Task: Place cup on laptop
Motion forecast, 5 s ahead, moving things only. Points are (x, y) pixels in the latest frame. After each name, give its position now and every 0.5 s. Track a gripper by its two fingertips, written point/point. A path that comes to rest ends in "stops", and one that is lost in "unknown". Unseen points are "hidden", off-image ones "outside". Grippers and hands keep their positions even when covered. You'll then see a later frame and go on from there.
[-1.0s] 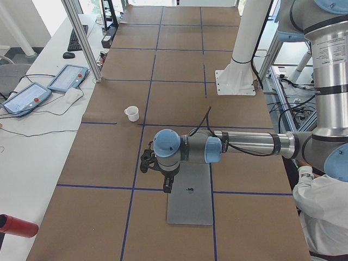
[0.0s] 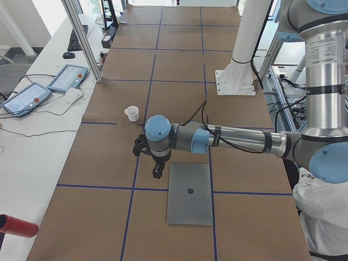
white cup: (132, 114) hidden hidden (132, 113) (134, 113) (135, 112) (137, 119) (139, 125) (152, 147) (168, 168) (185, 188)
robot gripper: (154, 177)/(159, 178) (132, 138)/(138, 139) (121, 120)/(127, 122) (115, 109)/(121, 111) (119, 110)/(124, 112) (123, 111)/(127, 113) (124, 119)/(129, 120) (125, 126)/(130, 126) (136, 150)/(141, 150) (155, 173)/(158, 172) (173, 196)/(175, 194)

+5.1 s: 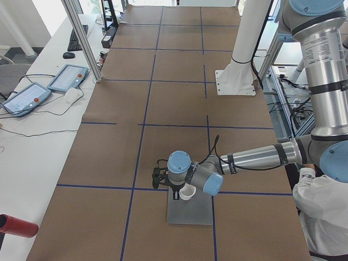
robot gripper: (176, 199)/(177, 197) (175, 197)/(177, 195) (175, 196)/(177, 193) (175, 194)/(176, 190) (174, 198)/(176, 194) (174, 202)/(175, 198) (172, 203)/(174, 199) (170, 201)/(172, 198) stops

